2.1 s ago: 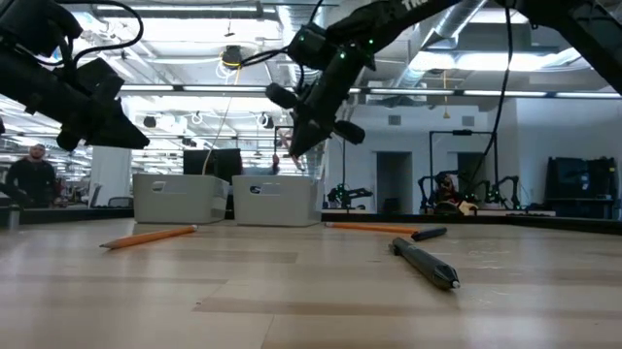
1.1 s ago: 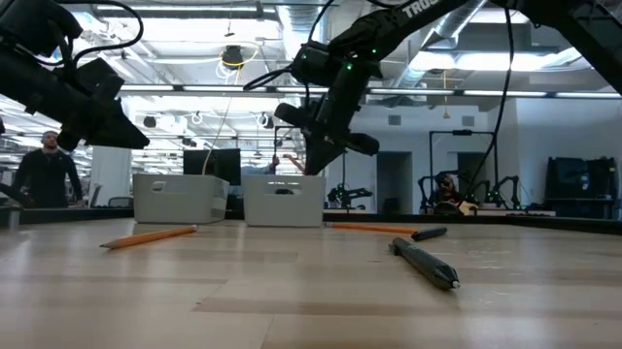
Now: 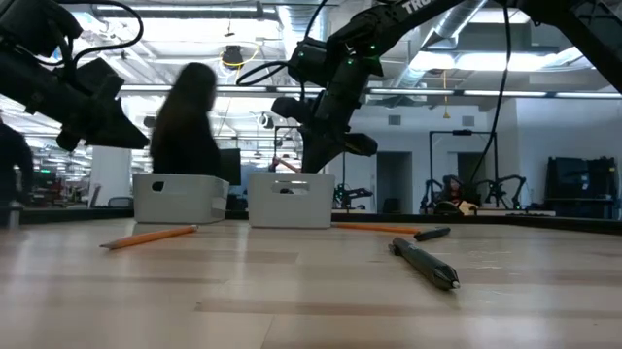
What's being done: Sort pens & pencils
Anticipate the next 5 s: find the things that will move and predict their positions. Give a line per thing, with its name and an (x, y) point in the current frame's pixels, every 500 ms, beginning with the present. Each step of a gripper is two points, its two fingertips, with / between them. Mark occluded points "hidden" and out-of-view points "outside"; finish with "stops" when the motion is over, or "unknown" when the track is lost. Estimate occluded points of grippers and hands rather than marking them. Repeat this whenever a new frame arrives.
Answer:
robot's right gripper: (304, 174)/(309, 176) (304, 174)/(310, 176) (299, 171)/(308, 176) (295, 148)/(304, 152) (351, 146)/(359, 148) (363, 153)/(368, 152) (372, 169)/(377, 168) (386, 178)/(394, 180) (381, 198)/(389, 200) (376, 197)/(392, 201) (381, 199)/(398, 198)

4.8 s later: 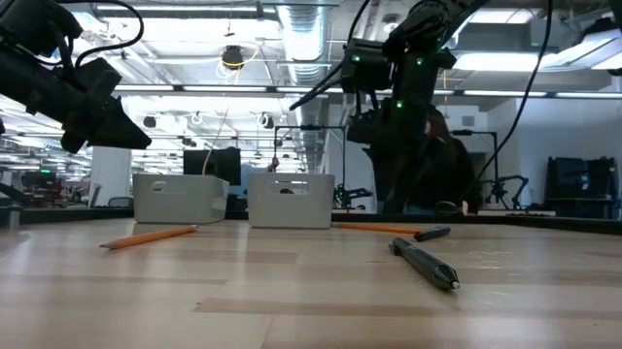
orange pencil: (377, 228) (377, 228) (377, 228) (376, 228) (374, 228) (373, 208) (373, 183) (350, 155) (313, 126) (296, 131) (287, 146)
black pen: (432, 234) (432, 234) (432, 234) (432, 234) (432, 234) (440, 234) (450, 235) stops
gray plastic bin: (292, 201) (292, 201) (289, 201) (282, 200) (275, 200) stops
robot's right gripper: (381, 199)/(398, 199) (377, 198)/(394, 198) (384, 230)/(399, 229) (383, 235)/(392, 235) (387, 236)/(391, 236) (386, 220)/(390, 220) (376, 184)/(380, 185) (337, 150)/(341, 153) (303, 118)/(307, 122) (299, 110)/(303, 115) (279, 139)/(283, 143)

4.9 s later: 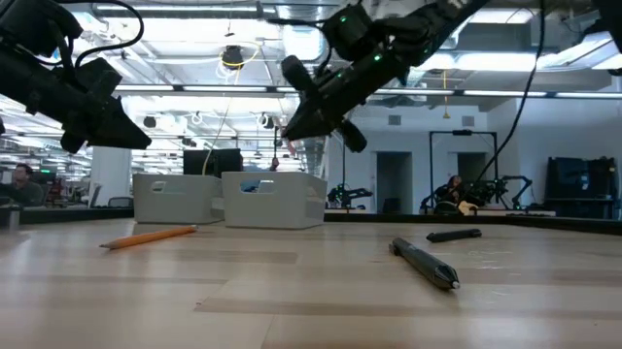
orange pencil: (288, 142) (282, 161) hidden hidden hidden hidden hidden hidden hidden hidden hidden
robot's left gripper: (146, 147)/(149, 145) (145, 147)/(149, 145) (145, 148)/(149, 145) (145, 148)/(149, 145) (145, 148)/(149, 145) (154, 137)/(156, 133) (160, 125)/(162, 120) (160, 125)/(162, 120) (159, 127)/(161, 121) (158, 127)/(161, 122) (153, 137)/(156, 132)
robot's right gripper: (283, 135)/(287, 139) (281, 175)/(285, 178) (281, 171)/(288, 176) (275, 165)/(282, 171) (253, 120)/(260, 127) (243, 90)/(249, 97) (316, 48)/(322, 53) (394, 83)/(400, 85) (447, 133)/(456, 139) (459, 158)/(473, 165) (416, 165)/(447, 185)

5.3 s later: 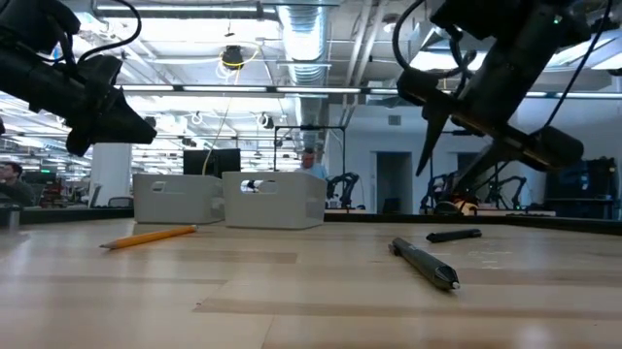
black pen: (454, 236) (454, 236) (454, 236) (458, 236) (467, 236) (477, 236) (481, 237) (481, 237) (481, 237) (494, 238) (501, 238)
robot's right gripper: (417, 173)/(451, 193) (442, 192)/(479, 207) (449, 217)/(488, 228) (472, 231)/(514, 236) (492, 228)/(536, 228) (487, 239)/(531, 239) (481, 241)/(522, 242) (479, 241)/(519, 242) (481, 241)/(517, 241) (484, 241)/(504, 241) (485, 241)/(501, 242)

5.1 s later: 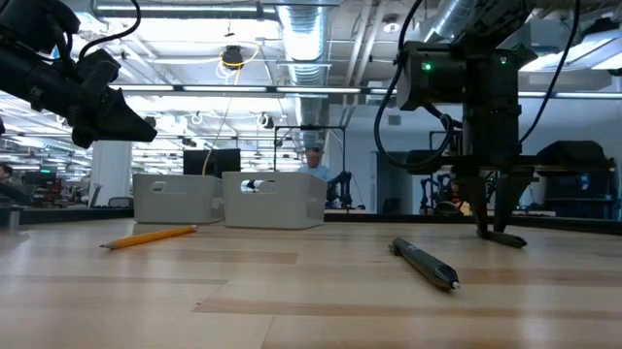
black pen: (502, 238) (503, 238) (472, 221) (422, 178) (357, 109) (318, 69) (293, 41) (288, 33) stops
robot's left gripper: (153, 138)/(155, 135) (153, 138)/(155, 135) (153, 138)/(155, 135) (154, 136)/(156, 133) (155, 134)/(157, 129) (169, 96)/(171, 77) (172, 83)/(172, 59) (207, 62)/(205, 37) (264, 42)/(264, 20) (299, 45)/(303, 24) (302, 43)/(304, 32)
robot's right gripper: (486, 241)/(500, 241) (486, 241)/(499, 241) (455, 217)/(466, 218) (411, 178)/(421, 180) (347, 103)/(354, 106) (313, 65)/(319, 69) (285, 26)/(289, 32) (282, 21)/(287, 28) (280, 18)/(285, 24) stops

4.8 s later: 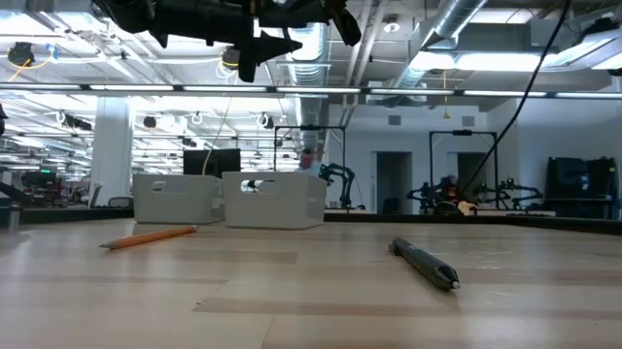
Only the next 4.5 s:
black pen: (285, 28) (285, 31) (283, 31) (283, 35) (284, 41) (283, 56) (278, 73) (263, 100) (235, 126) (202, 134)
robot's left gripper: (302, 44)/(305, 27) (303, 39)/(303, 37) (303, 39)/(303, 36) (303, 38)/(303, 36) (303, 38)/(303, 37) (302, 45)/(302, 44) (298, 59)/(299, 58) (284, 94)/(285, 92) (251, 133)/(252, 131) (214, 134)/(216, 133)
robot's right gripper: (279, 15)/(283, 21) (280, 15)/(284, 22) (279, 15)/(284, 21) (278, 13)/(285, 23) (278, 13)/(285, 24) (279, 15)/(286, 26) (282, 22)/(289, 32) (308, 62)/(316, 70) (316, 70)/(324, 77) (318, 73)/(326, 79)

